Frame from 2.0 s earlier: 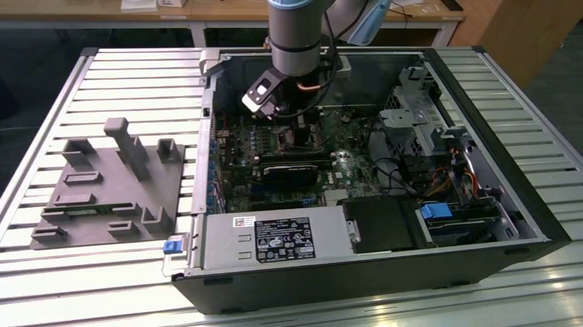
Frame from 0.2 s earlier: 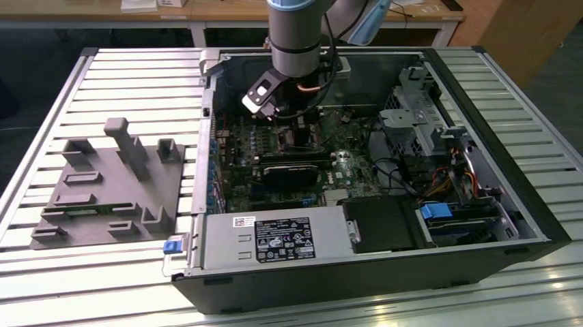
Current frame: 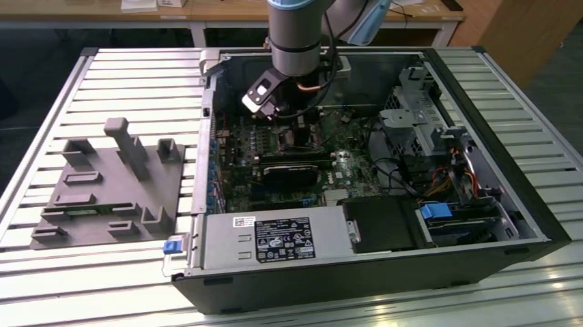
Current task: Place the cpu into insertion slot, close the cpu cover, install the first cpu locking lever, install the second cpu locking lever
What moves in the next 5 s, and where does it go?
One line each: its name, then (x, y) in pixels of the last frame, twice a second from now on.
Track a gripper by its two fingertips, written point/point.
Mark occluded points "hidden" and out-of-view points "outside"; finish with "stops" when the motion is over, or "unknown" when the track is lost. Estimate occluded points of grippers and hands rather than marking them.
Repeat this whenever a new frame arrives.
gripper: (299, 153)/(296, 135) (299, 151)/(296, 133) (299, 148)/(296, 134) (298, 144)/(297, 137) (297, 141)/(297, 140) (297, 140)/(297, 140) (297, 139)/(297, 139) (297, 138)/(297, 138) (298, 134)/(298, 134) (298, 131)/(298, 130) (298, 129)/(298, 128)

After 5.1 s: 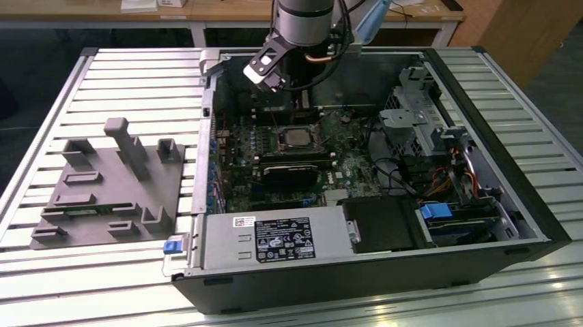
gripper: (298, 129)/(298, 129) (299, 132)/(299, 131) (299, 132)/(299, 131) (299, 129)/(299, 128) (303, 127)/(303, 126) (310, 126)/(309, 126) (311, 124)/(310, 123) (315, 123)/(315, 123) (319, 123)/(319, 123) (322, 123)/(322, 123) (325, 123)/(325, 123)

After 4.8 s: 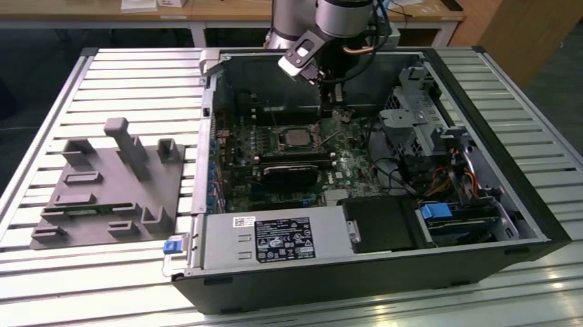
gripper: (324, 123)/(324, 123) (326, 123)/(326, 123) (329, 123)/(329, 122) (331, 123)/(331, 122) (333, 123)/(333, 122) (335, 122)/(335, 122) (337, 122)/(337, 121) (340, 121)/(339, 121) (343, 121)/(342, 121) stops

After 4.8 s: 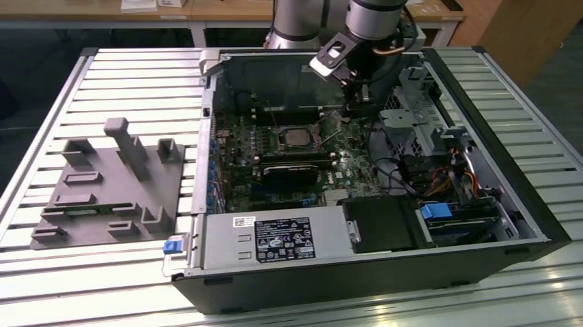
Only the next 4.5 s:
gripper: (346, 122)/(345, 121) (347, 122)/(346, 121) (347, 123)/(346, 122) (346, 124)/(346, 123) (346, 124)/(345, 124) (343, 124)/(343, 124) (340, 125)/(340, 124) (337, 125)/(336, 124) (333, 125)/(333, 125) (329, 126)/(329, 125)

